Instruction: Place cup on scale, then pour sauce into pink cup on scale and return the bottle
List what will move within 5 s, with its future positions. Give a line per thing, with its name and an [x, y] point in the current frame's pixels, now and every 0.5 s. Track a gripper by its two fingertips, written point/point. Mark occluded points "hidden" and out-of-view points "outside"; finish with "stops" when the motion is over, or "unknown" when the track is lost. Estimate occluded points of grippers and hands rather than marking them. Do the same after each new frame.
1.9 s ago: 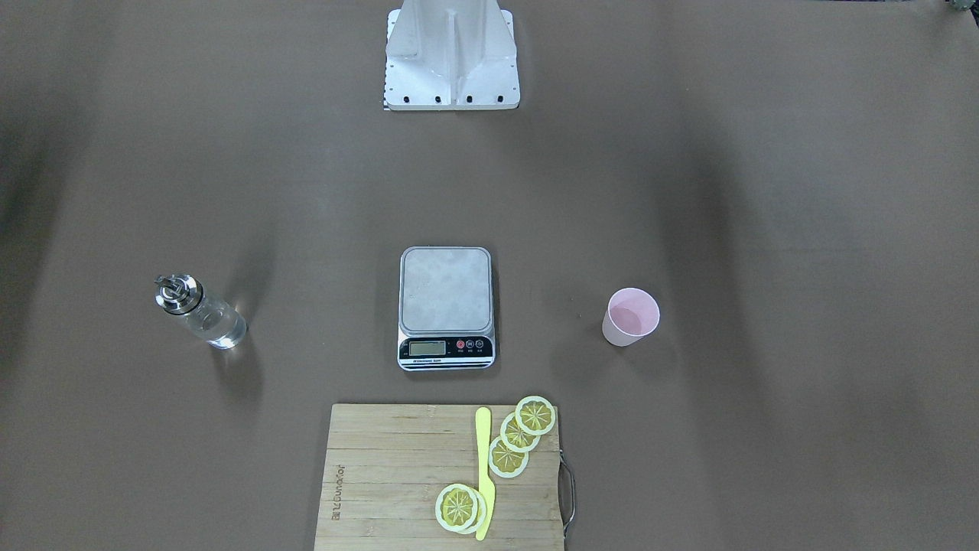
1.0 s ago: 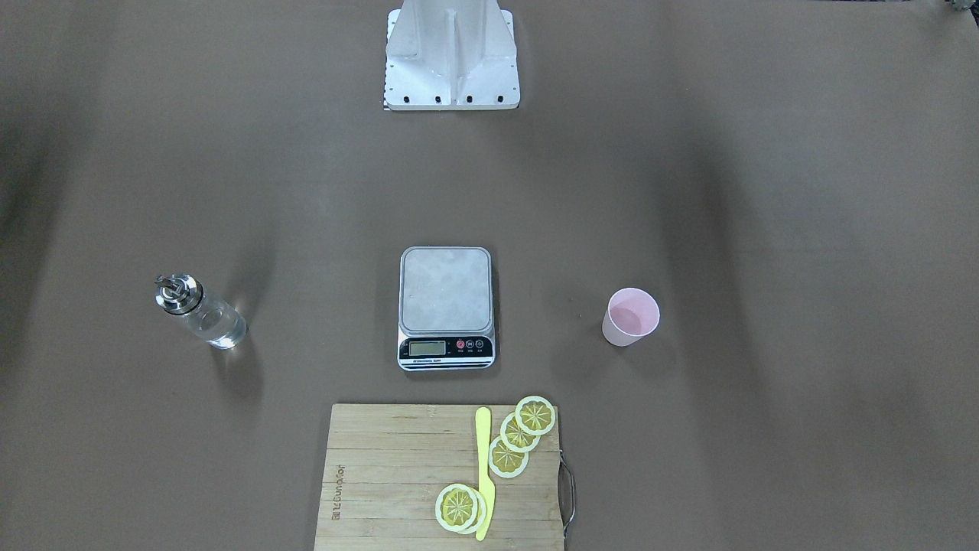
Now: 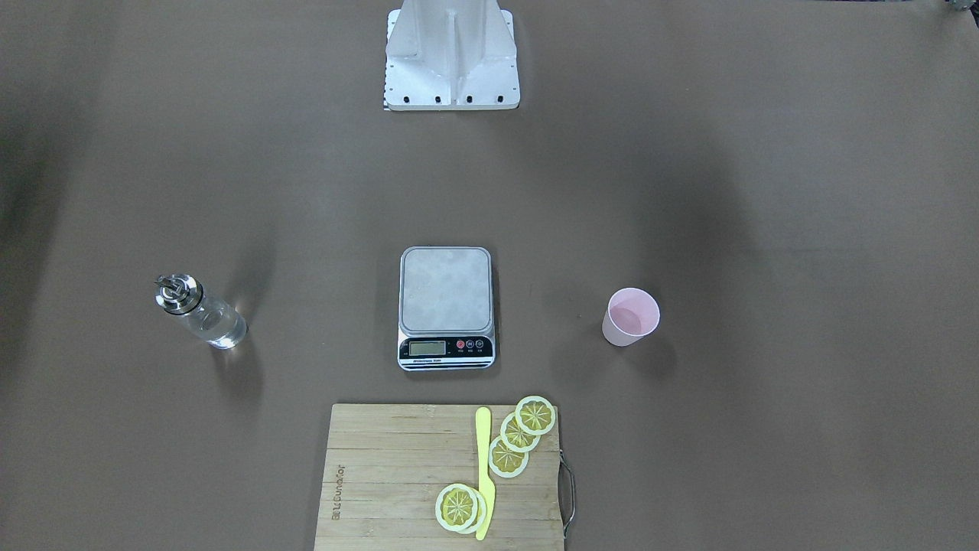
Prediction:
pink cup: [630, 317] [630, 317] [630, 317] [630, 317] [630, 317] [616, 312] [582, 302] [548, 291] [507, 284] [460, 281] [453, 280]
robot's left gripper: outside [937, 291]/[865, 290] [731, 274]/[671, 280] [691, 293]/[637, 299] [683, 303]/[634, 309] [670, 316]/[641, 320] [642, 315]/[641, 315] [590, 289]/[589, 289] [485, 278]/[484, 278] [476, 276]/[474, 277] [488, 270]/[463, 278]

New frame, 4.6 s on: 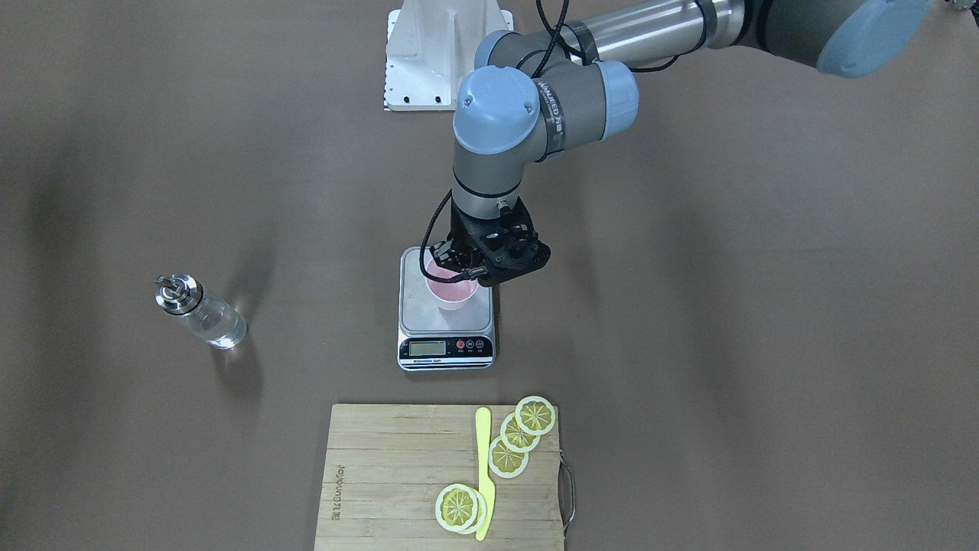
robot's left gripper: [476, 276]/[475, 276] [492, 268]/[463, 277] [612, 255]/[554, 270] [719, 272]/[658, 285] [792, 280]/[728, 289] [800, 284]/[737, 293] stops
robot's right gripper: outside outside outside [100, 181]/[23, 203] [166, 220]/[98, 236] [207, 255]/[144, 266] [229, 280]/[167, 287] [235, 299]/[173, 304] [238, 308]/[176, 313] [231, 316]/[183, 320] [230, 328]/[183, 333]

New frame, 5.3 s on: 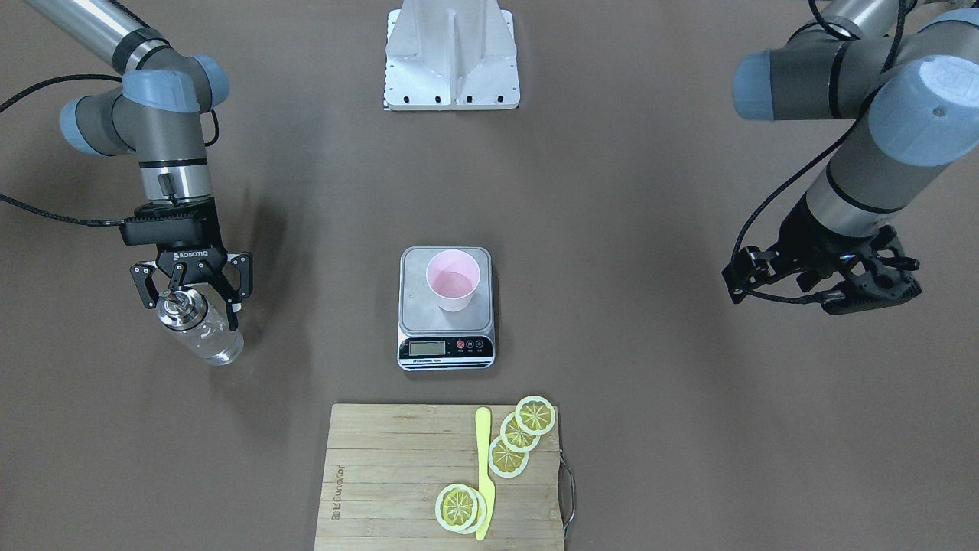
glass sauce bottle with metal spout: [200, 326] [243, 311] [286, 297] [309, 294] [324, 295] [336, 296] [333, 292] [300, 304] [267, 316] [236, 320] [207, 321]
robot's left gripper: [802, 287]/[738, 297] [835, 295]/[770, 303] [848, 300]/[783, 309] [855, 306]/[791, 315] [868, 315]/[805, 323] [875, 321]/[812, 329] stops
robot's right gripper: [237, 332]/[187, 336] [281, 313]/[233, 313] [293, 301]/[263, 296] [306, 306]/[291, 299] [321, 310]/[315, 296] [319, 309]/[316, 291] [320, 308]/[314, 290] [334, 317]/[312, 307] [300, 327]/[256, 329] [240, 322]/[188, 331] [212, 317]/[163, 329]

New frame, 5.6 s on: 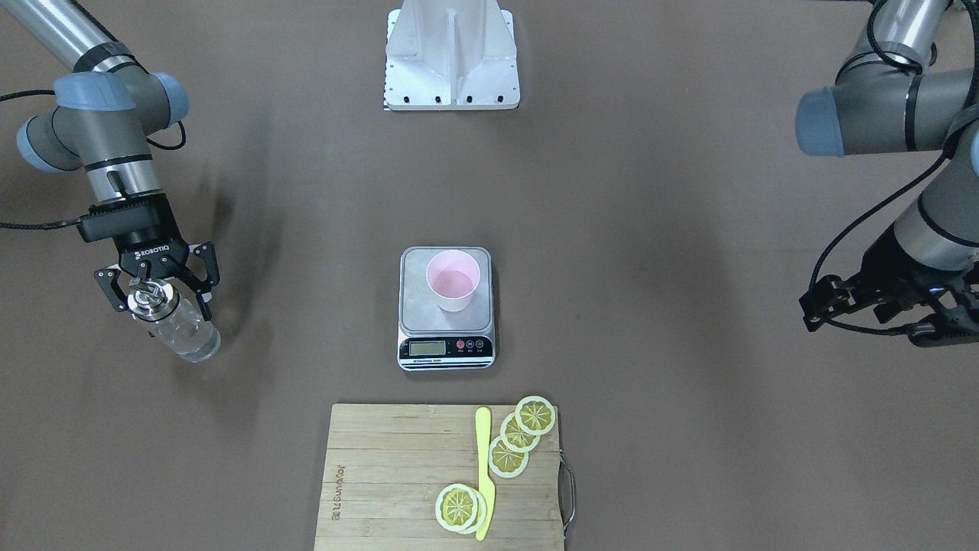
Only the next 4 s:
robot's left gripper: [877, 317]/[811, 324] [878, 316]/[812, 324] [879, 316]/[813, 324] [879, 316]/[814, 323] [888, 315]/[822, 322] [950, 316]/[882, 318] outside outside outside
robot's right gripper: [205, 321]/[159, 334] [198, 327]/[154, 341] [195, 321]/[132, 344] [197, 289]/[140, 310] [183, 245]/[123, 262] [73, 236]/outside outside outside outside

